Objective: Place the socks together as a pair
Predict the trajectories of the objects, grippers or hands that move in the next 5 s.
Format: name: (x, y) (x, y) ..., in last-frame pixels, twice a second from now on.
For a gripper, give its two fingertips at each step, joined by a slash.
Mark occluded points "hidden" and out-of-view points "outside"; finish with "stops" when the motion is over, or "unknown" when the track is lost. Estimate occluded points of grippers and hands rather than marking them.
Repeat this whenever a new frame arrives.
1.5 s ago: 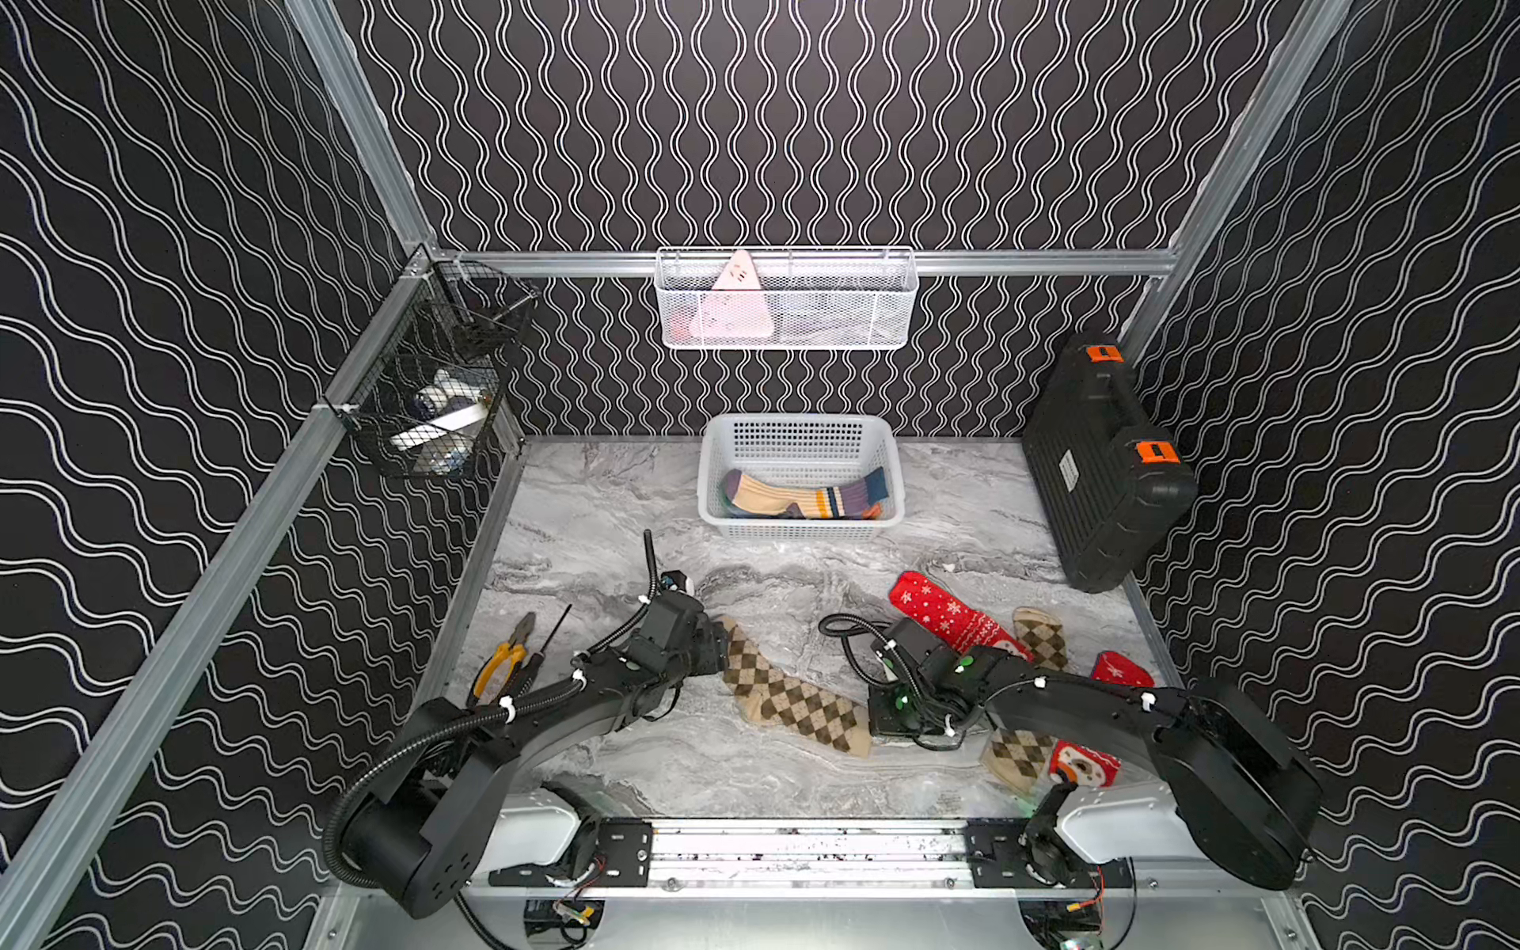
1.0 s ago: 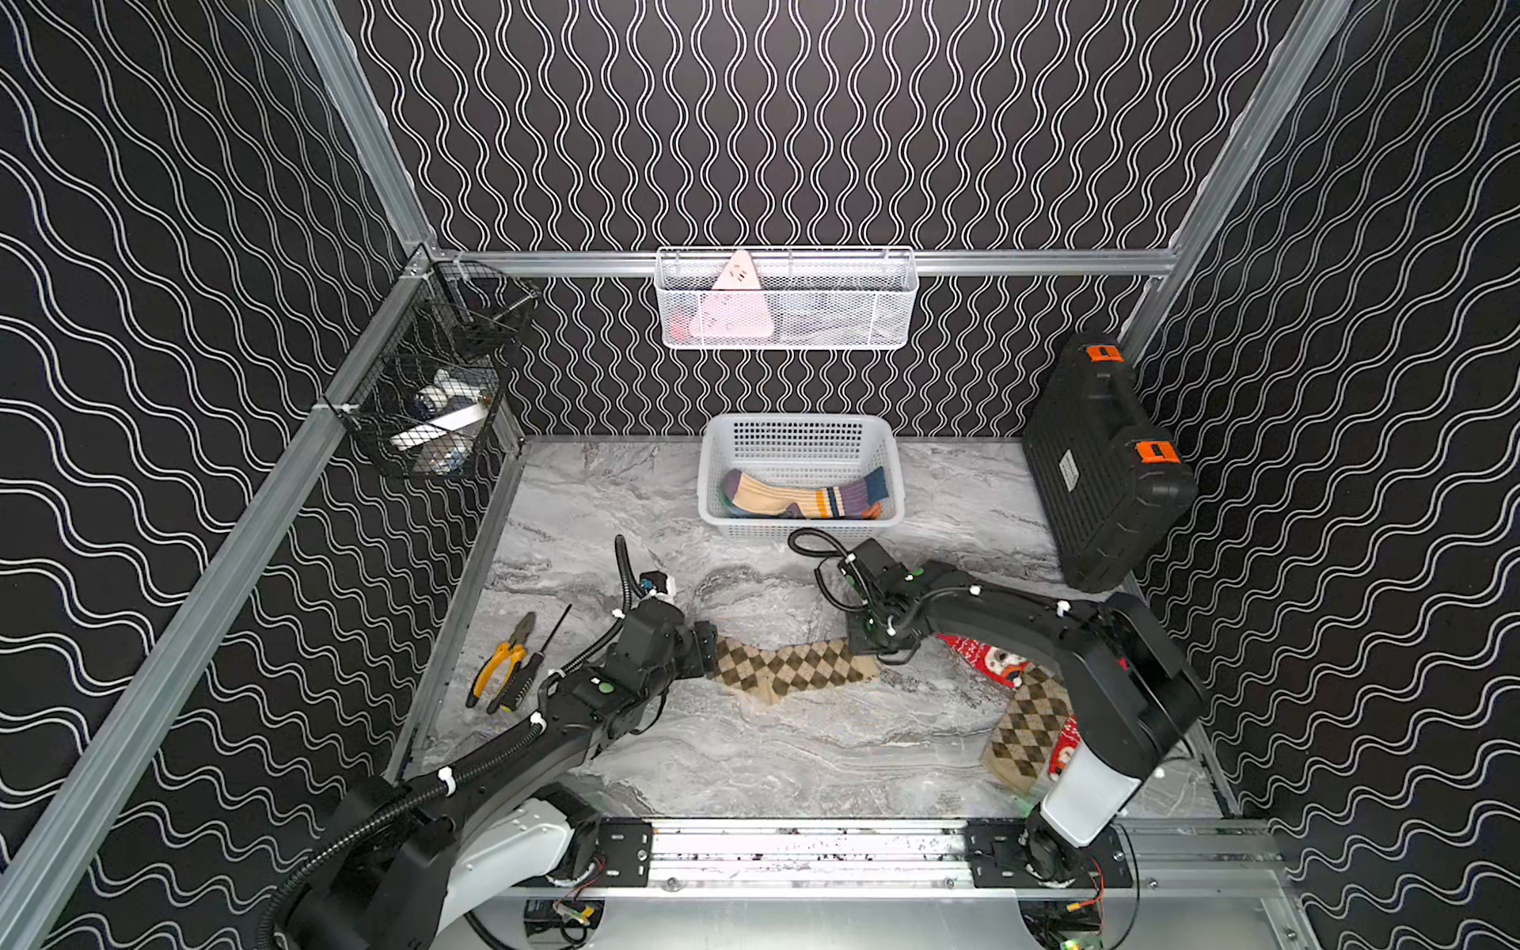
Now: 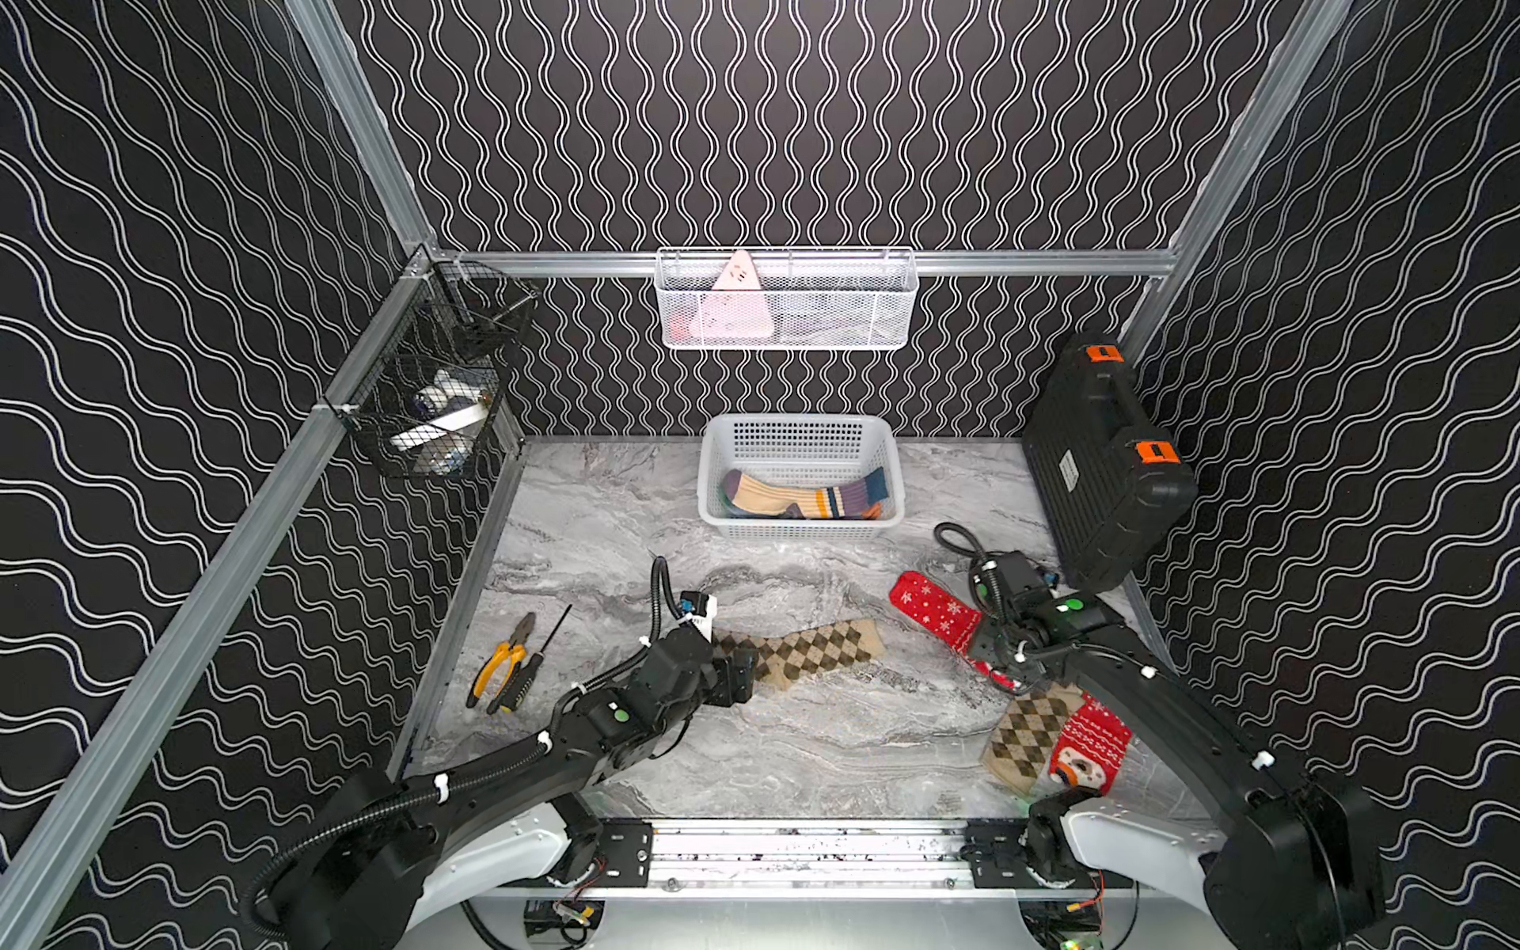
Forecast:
brown argyle sock: (1031, 701) (1032, 700) (1033, 698) (1033, 696) (1033, 693) (1033, 693) (1033, 688) (1036, 648) (1010, 596) (929, 594) (883, 606)
red Christmas sock: (959, 625) (958, 625) (957, 625) (955, 623) (952, 622) (952, 622) (950, 618) (946, 615) (930, 617) (905, 635) (907, 636)
robot's left gripper: (711, 650)/(758, 655) (705, 650)/(751, 655) (706, 655)/(754, 659) (704, 651)/(752, 655) (698, 647)/(746, 650) (697, 650)/(745, 653) (698, 649)/(746, 652) (698, 649)/(746, 652) (691, 643)/(740, 646) (680, 647)/(730, 649) (669, 645)/(720, 646)
robot's right gripper: (986, 646)/(1027, 665) (1049, 622)/(1081, 651) (1034, 619)/(1061, 646) (1053, 604)/(1053, 605) (1037, 587)/(1062, 610) (1021, 597)/(1046, 618) (1024, 603)/(1033, 610) (1044, 575)/(1046, 576) (1002, 512)/(1004, 512) (937, 534)/(938, 535) (871, 550)/(873, 550)

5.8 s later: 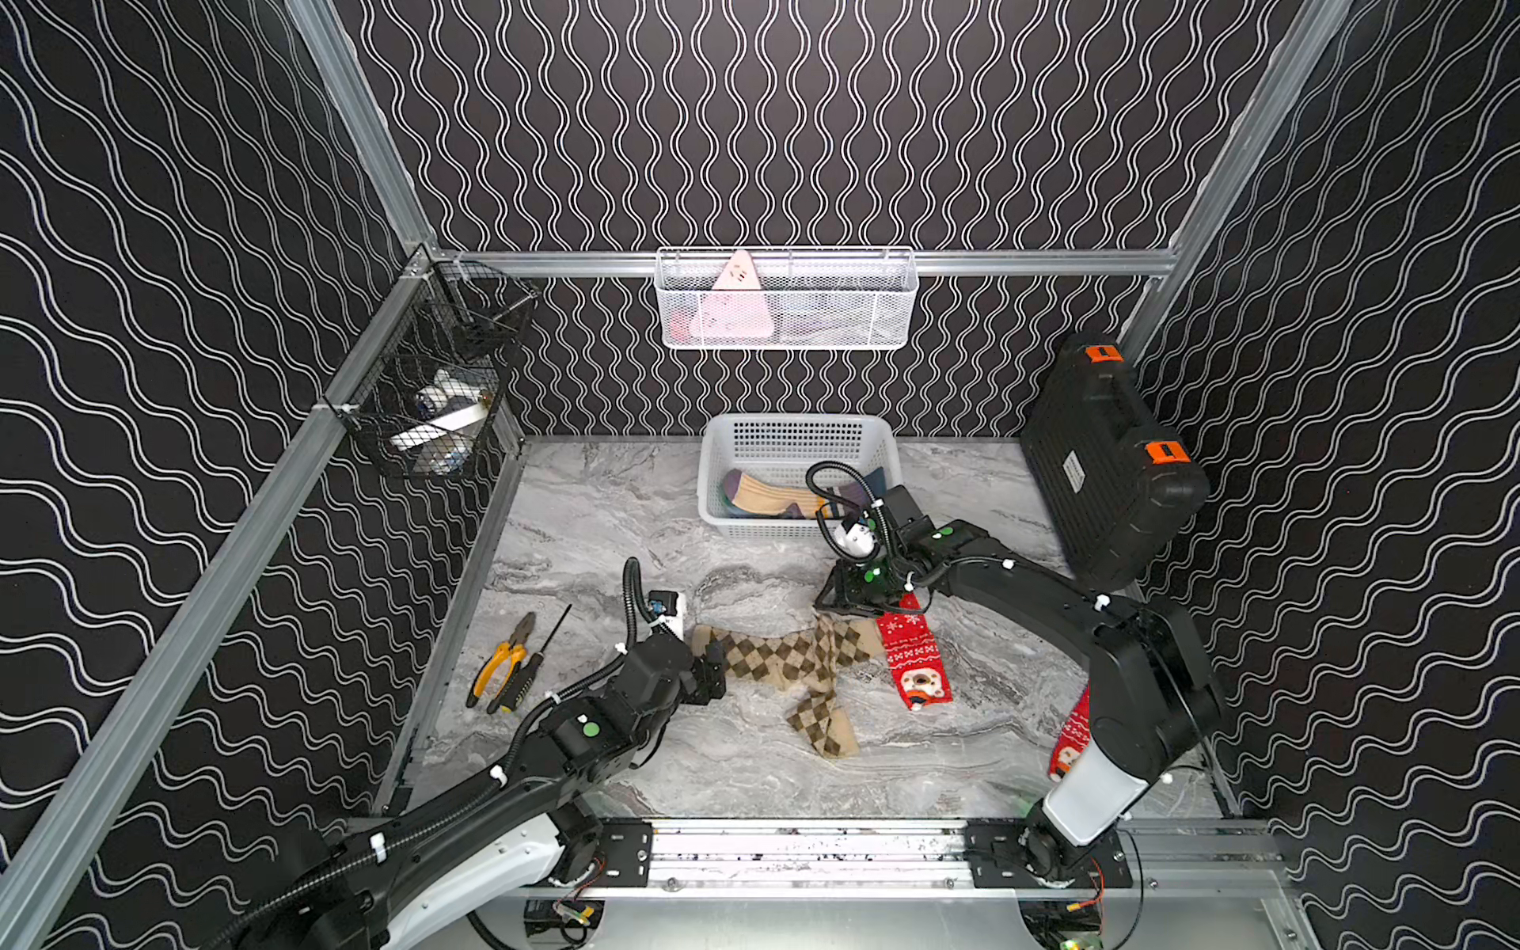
brown argyle sock: (786, 651) (793, 651) (793, 651) (793, 651) (796, 651) (782, 651) (757, 652) (748, 653) (748, 653) (763, 655) (774, 652)
brown argyle sock: (826, 686) (834, 689) (836, 691) (836, 691) (803, 691) (747, 696) (725, 701) (726, 707) (732, 715) (763, 712) (779, 708)
robot's left gripper: (675, 643)/(725, 645) (708, 635)/(757, 639) (816, 617)/(856, 638) (847, 615)/(863, 625) (816, 599)/(818, 600) (684, 634)/(687, 634) (660, 642)/(662, 641) (659, 639)/(661, 639) (668, 650)/(670, 650) (661, 675)/(685, 669) (660, 672)/(692, 663)
robot's right gripper: (818, 604)/(833, 607) (872, 621)/(900, 623) (935, 633)/(961, 644) (931, 628)/(954, 640) (926, 627)/(946, 637) (845, 682)/(868, 682) (781, 729)/(810, 712) (773, 719)/(778, 716) (775, 731)/(776, 731) (826, 708)/(828, 708) (831, 664)/(847, 660)

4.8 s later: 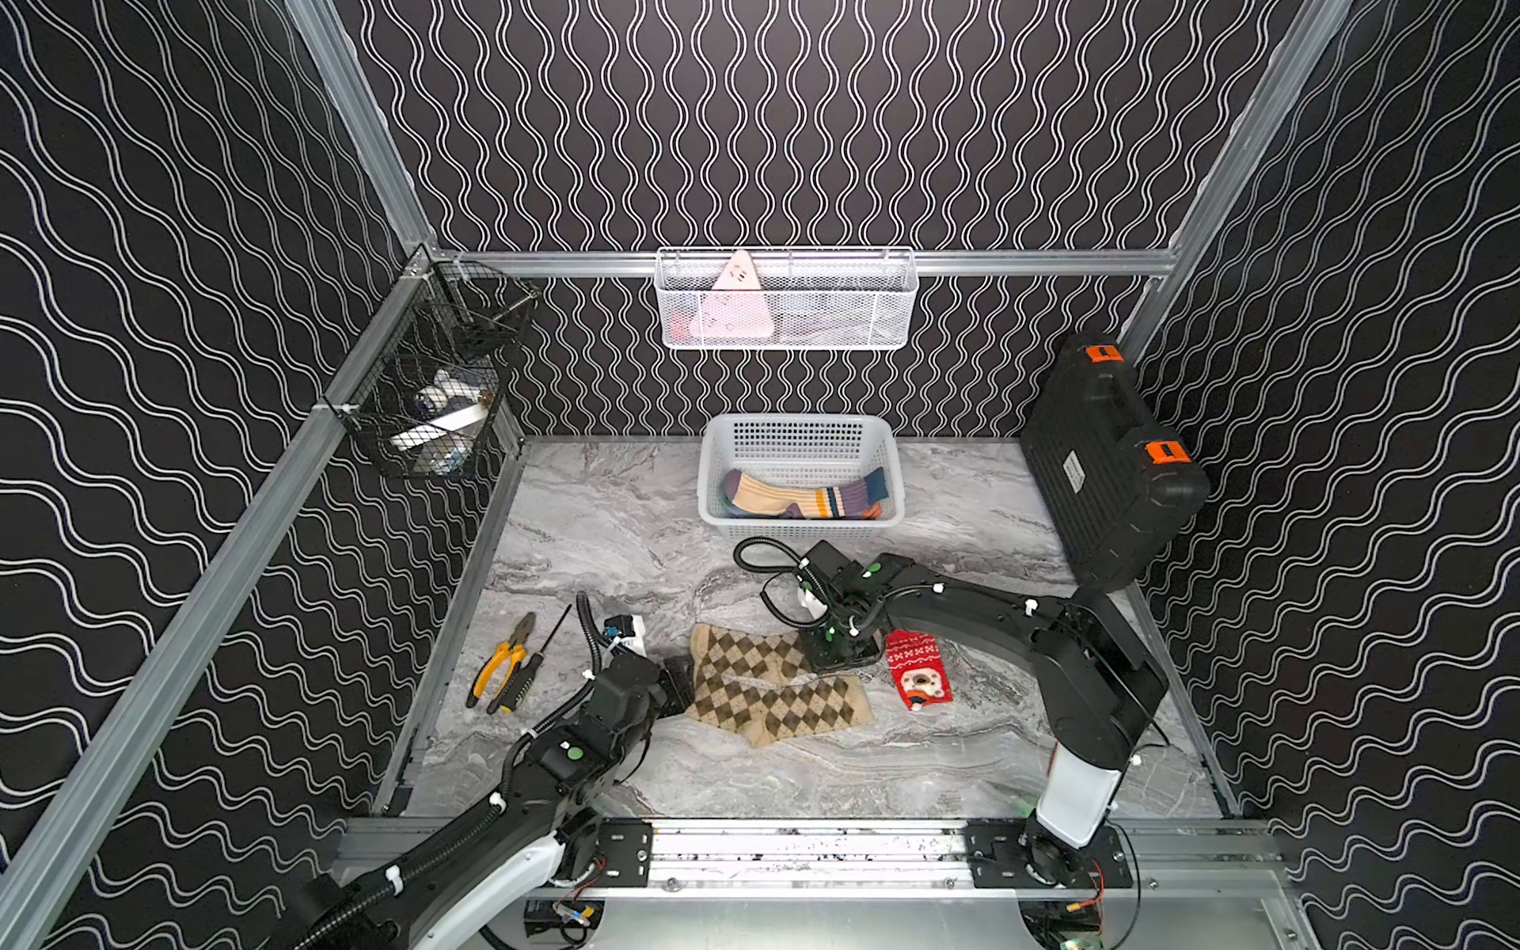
brown argyle sock: (779, 708) (779, 708) (776, 708) (772, 708) (772, 708) (784, 698) (784, 698) (786, 696) (789, 651) (784, 629) (786, 629)
robot's left gripper: (660, 667)/(692, 659) (672, 663)/(704, 655) (699, 636)/(702, 635) (665, 624)/(697, 616) (665, 659)/(699, 652) (674, 673)/(708, 668) (690, 696)/(719, 694) (706, 677)/(709, 677) (712, 633)/(715, 633) (692, 603)/(695, 603) (696, 608)/(699, 608)
robot's right gripper: (814, 668)/(822, 666) (872, 683)/(890, 681) (863, 681)/(880, 680) (862, 674)/(881, 675) (855, 688)/(860, 688) (866, 668)/(881, 668) (873, 690)/(891, 691) (874, 682)/(875, 682) (867, 633)/(867, 633) (855, 617)/(855, 617) (856, 609)/(857, 610)

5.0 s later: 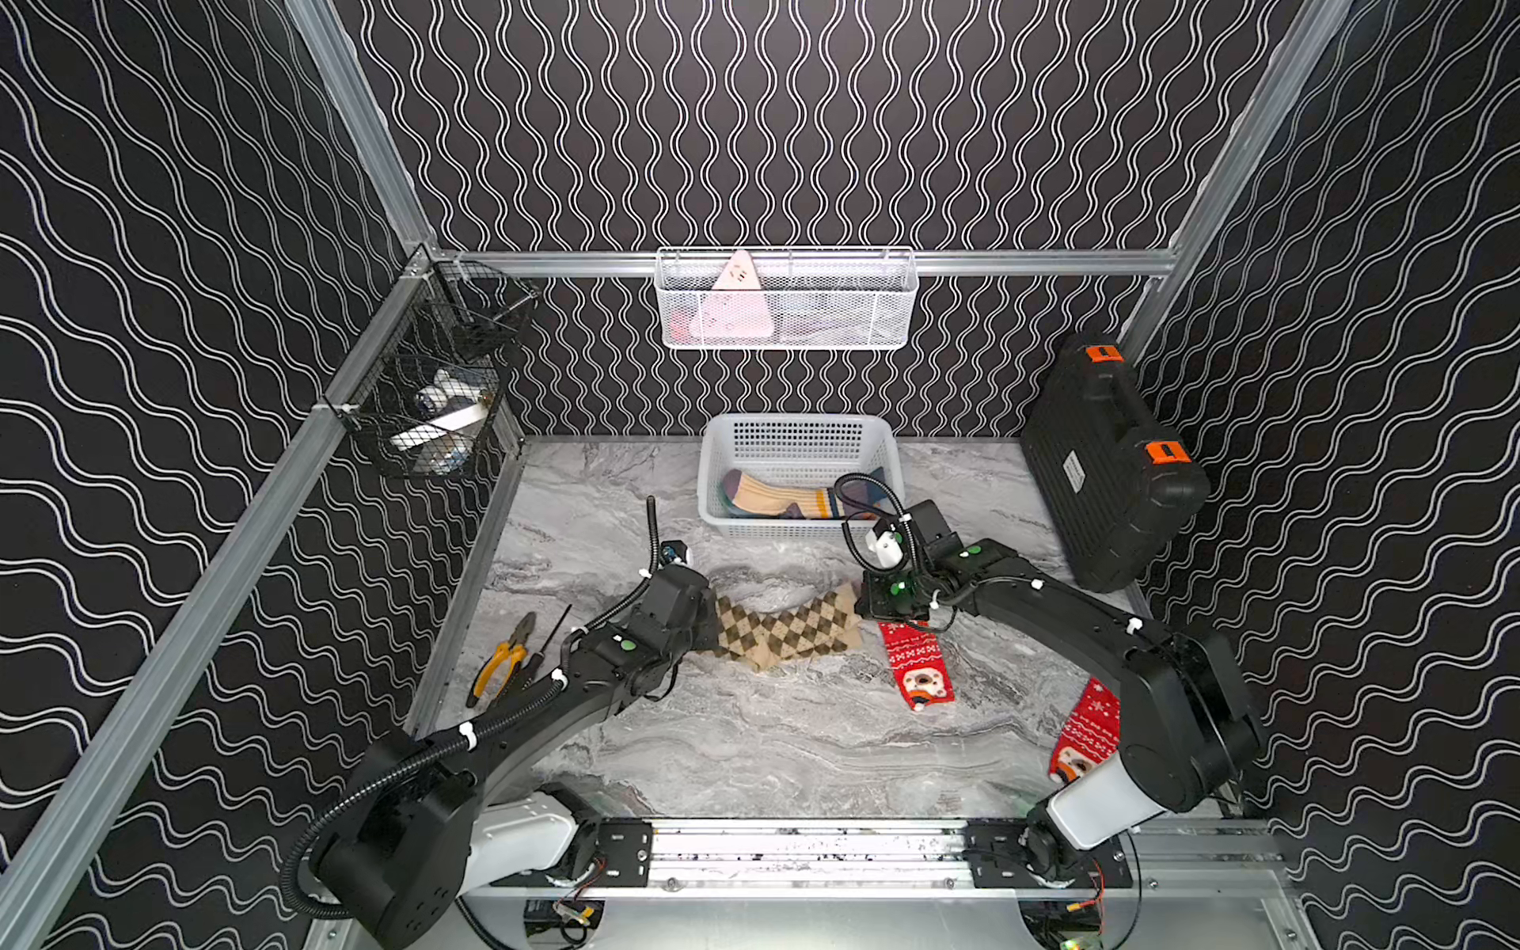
brown argyle sock: (777, 634) (777, 634) (777, 634) (777, 634) (777, 634) (777, 634) (779, 608) (809, 509) (817, 484) (811, 491) (806, 494)
brown argyle sock: (786, 629) (781, 629) (781, 634) (779, 636) (779, 635) (779, 633) (781, 606) (809, 507) (817, 482) (811, 488) (806, 491)
robot's left gripper: (697, 607)/(700, 607) (687, 613)/(690, 613) (675, 622)/(694, 621) (657, 624)/(692, 620) (662, 630)/(695, 624) (689, 631)/(693, 630) (703, 594)/(705, 594) (740, 477)/(743, 476) (745, 473)/(748, 472) (728, 475)/(744, 474) (721, 440)/(760, 438)
robot's right gripper: (857, 609)/(857, 609) (850, 613)/(851, 613) (857, 623)/(857, 623) (858, 635)/(873, 637) (854, 637)/(875, 641) (843, 637)/(855, 641) (851, 600)/(853, 601) (886, 476)/(888, 477) (890, 473)/(892, 474) (871, 478)/(874, 479) (891, 448)/(912, 457)

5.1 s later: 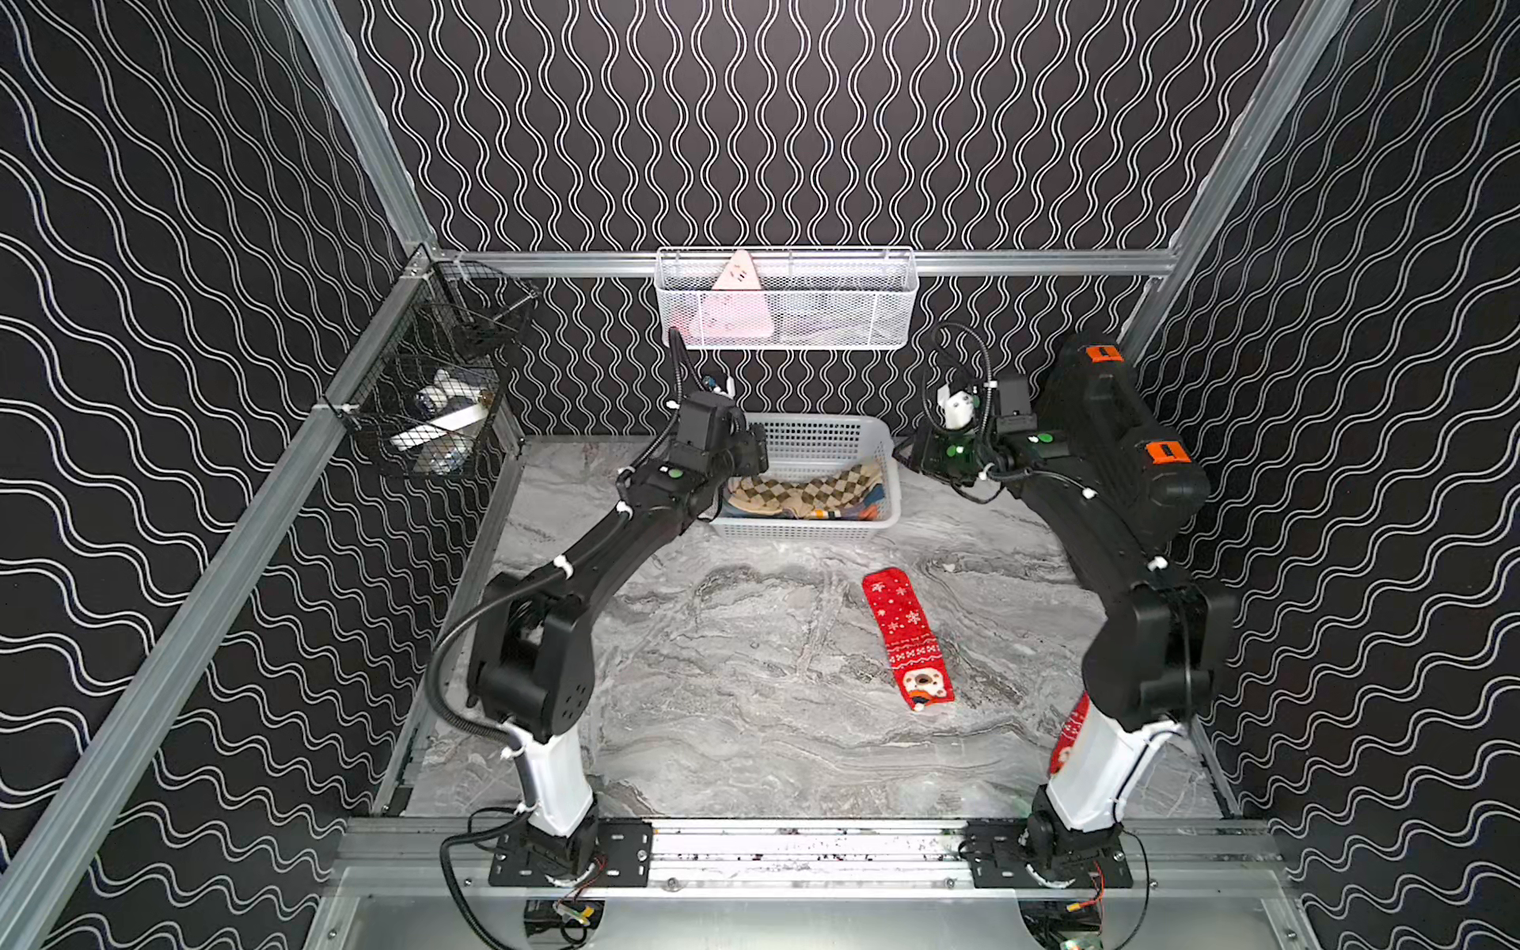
red Christmas sock: (907, 636) (907, 636) (886, 647) (813, 682) (822, 689) (818, 689) (804, 684) (794, 639) (785, 620) stops
robot's left gripper: (723, 437)/(764, 435) (713, 571)/(753, 571) (729, 600)/(768, 604) (720, 617)/(759, 621) (743, 638)/(774, 641) (758, 638)/(760, 639) (729, 631)/(760, 634) (716, 632)/(748, 634) (717, 634)/(750, 636) (720, 640)/(752, 643) (725, 650)/(755, 651)
robot's right gripper: (895, 453)/(917, 461) (906, 612)/(929, 621) (865, 635)/(888, 640) (779, 696)/(800, 693) (829, 690)/(856, 687) (866, 724)/(893, 725) (866, 720)/(866, 720) (863, 647)/(864, 647) (845, 605)/(859, 600) (975, 609)/(1014, 621) (1081, 630)/(1127, 671)

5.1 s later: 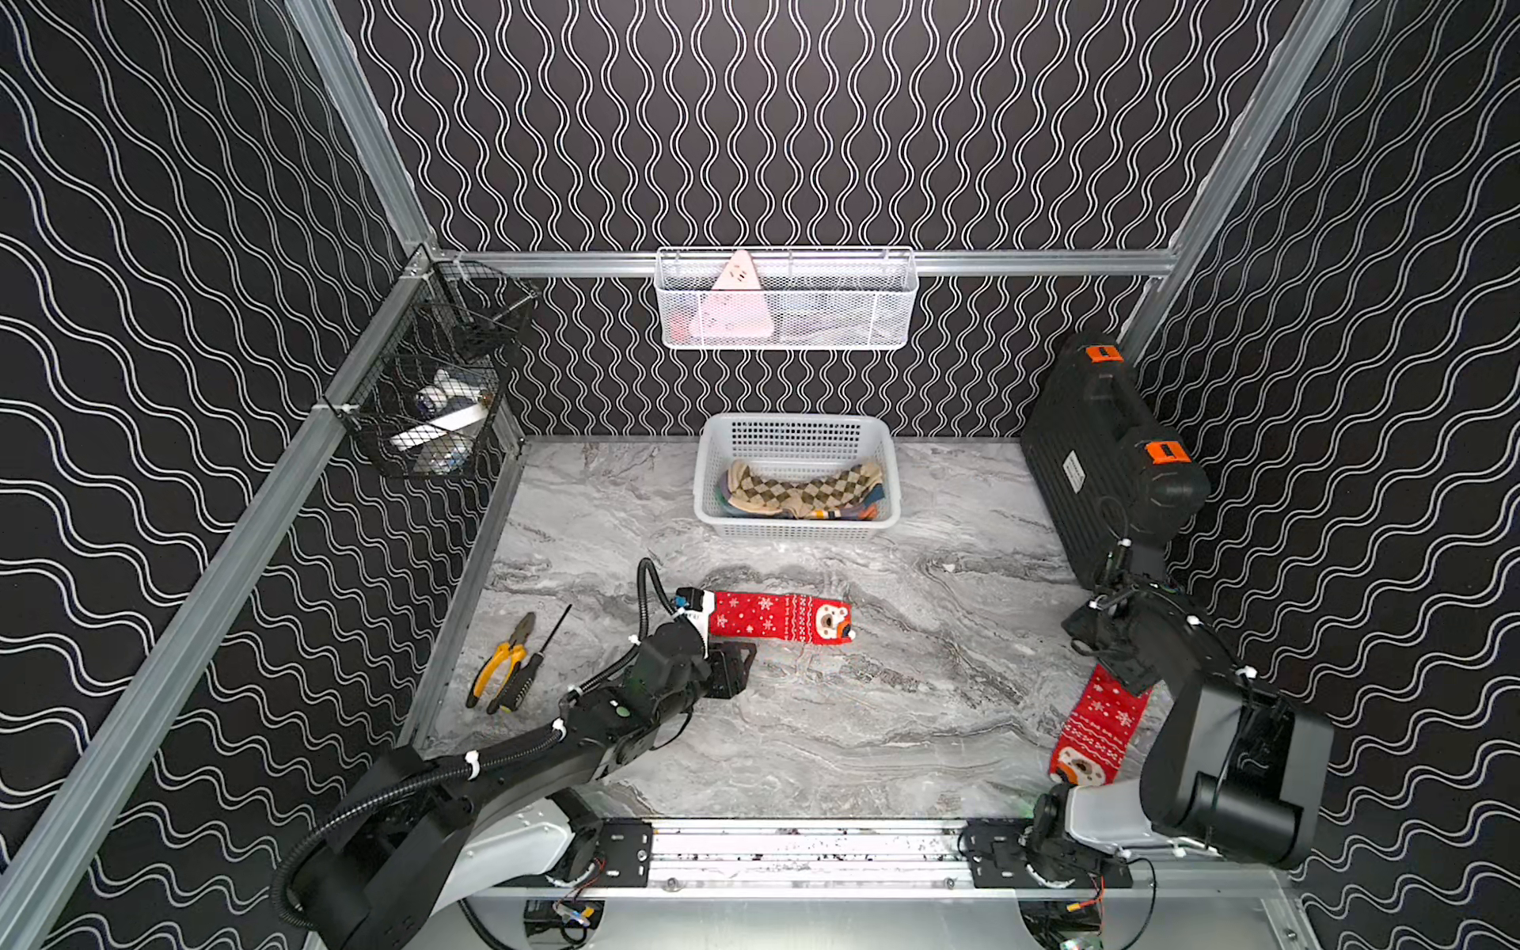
red Christmas sock: (781, 617) (779, 617) (779, 617) (768, 614) (749, 608) (739, 601) (758, 598) (765, 603) (765, 603) (765, 607) (774, 620)
red Christmas sock: (1102, 720) (1102, 720) (1016, 674) (936, 696) (878, 721) (831, 741) stops
robot's left gripper: (725, 648)/(755, 649) (720, 639)/(749, 640) (710, 641)/(740, 641) (706, 637)/(736, 637) (714, 641)/(745, 642) (752, 650)/(782, 654) (839, 622)/(869, 631) (771, 613)/(806, 620) (705, 644)/(740, 647) stops
robot's right gripper: (1087, 637)/(1132, 680) (1063, 648)/(1101, 693) (954, 608)/(992, 641) (835, 663)/(875, 681) (750, 711)/(792, 717) (825, 658)/(872, 664) (877, 662)/(925, 671) (868, 640)/(907, 651) (832, 610)/(859, 620) (819, 607)/(827, 609) (877, 636)/(877, 636)

